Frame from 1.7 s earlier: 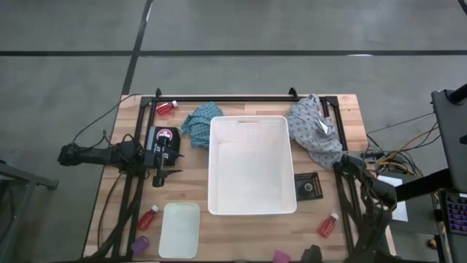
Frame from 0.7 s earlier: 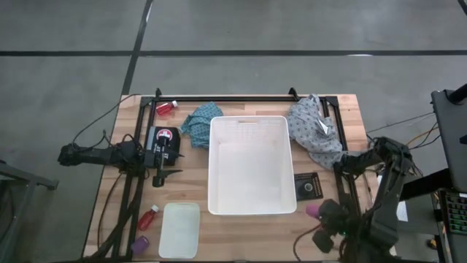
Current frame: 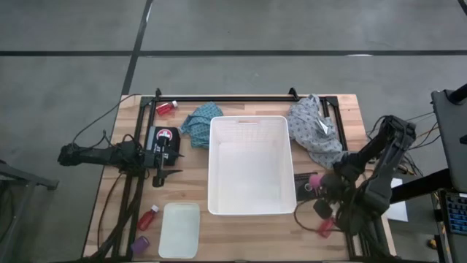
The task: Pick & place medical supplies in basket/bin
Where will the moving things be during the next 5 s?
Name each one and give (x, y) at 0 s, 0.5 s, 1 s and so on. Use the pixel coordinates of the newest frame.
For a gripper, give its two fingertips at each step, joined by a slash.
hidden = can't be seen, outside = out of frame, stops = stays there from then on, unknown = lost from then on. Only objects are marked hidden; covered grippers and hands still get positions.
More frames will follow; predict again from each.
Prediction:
pink bandage roll: (316, 181) (309, 183) (303, 185) (300, 186) (299, 187) (297, 188) (296, 188) (294, 188) stops
robot's right gripper: (319, 188)/(320, 187) (313, 185)/(313, 185) (307, 187)/(307, 186) (308, 191)/(307, 190) (304, 194)/(304, 193) (303, 193)/(302, 192) (301, 193)/(301, 192) (300, 195)/(299, 192) (300, 196)/(298, 192) (299, 191)/(298, 186) (290, 192)/(290, 186)

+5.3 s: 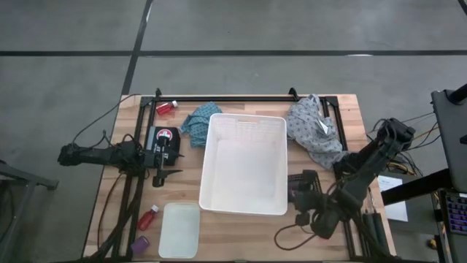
robot's left gripper: (184, 157)/(183, 170) (184, 157)/(183, 171) (184, 157)/(183, 171) (184, 157)/(183, 170) (184, 157)/(183, 170) (184, 157)/(183, 170) (184, 157)/(183, 171) (184, 157)/(183, 170) (184, 157)/(183, 171) (185, 153)/(183, 165) (187, 149)/(186, 161)
robot's right gripper: (284, 194)/(285, 189) (278, 199)/(279, 193) (279, 199)/(280, 192) (289, 207)/(288, 196) (304, 183)/(303, 173) (311, 168)/(311, 161) stops

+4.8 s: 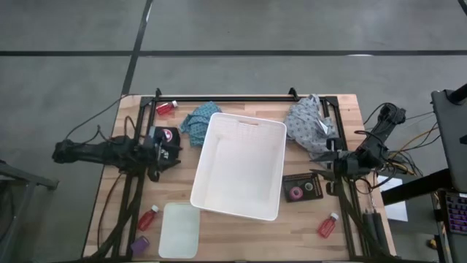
robot's left gripper: (183, 149)/(181, 161) (191, 153)/(190, 166) (174, 169)/(177, 181) (160, 209)/(166, 219) (144, 237)/(154, 245) (142, 244)/(151, 252) (144, 245)/(148, 253) (144, 250)/(148, 258) (142, 240)/(146, 248) stops

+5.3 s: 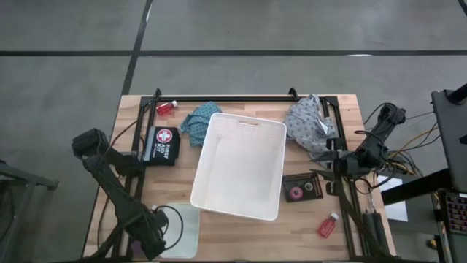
pale green tray: (180, 230) (180, 230) (180, 230) (180, 230) (180, 230) (180, 230) (172, 223) stops
robot's left gripper: (143, 236)/(148, 246) (143, 237)/(151, 254) (143, 236)/(150, 255) (138, 229)/(145, 248) (136, 230)/(142, 250) (141, 232)/(146, 252) stops

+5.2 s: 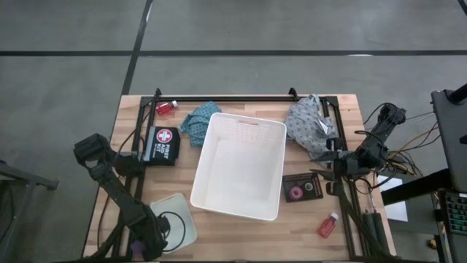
purple bandage roll: (139, 245) (139, 245) (139, 245) (139, 245) (139, 245) (139, 246) (138, 248) (137, 250) (146, 245) (162, 239) (183, 237)
robot's left gripper: (143, 235)/(148, 253) (143, 235)/(147, 253) (143, 235)/(147, 254) (142, 235)/(147, 254) (141, 236)/(146, 253) (142, 238)/(145, 251) (142, 240)/(145, 249) (140, 243)/(143, 253) (141, 238)/(144, 248) (166, 229)/(168, 236) (184, 233)/(186, 241)

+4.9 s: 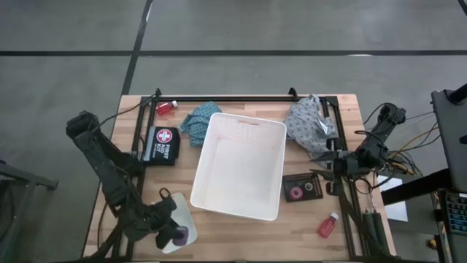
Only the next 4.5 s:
purple bandage roll: (180, 235) (193, 245) (207, 257) (219, 254) (221, 250) (228, 245) (235, 240) (238, 238) (235, 242) (231, 246)
robot's left gripper: (181, 230)/(183, 237) (196, 237)/(196, 248) (210, 251)/outside (219, 246)/(219, 259) (221, 242)/(222, 255) (229, 243)/(230, 257) (239, 231)/(242, 243) (240, 232)/(241, 244) (238, 232)/(240, 244) (232, 239)/(234, 251)

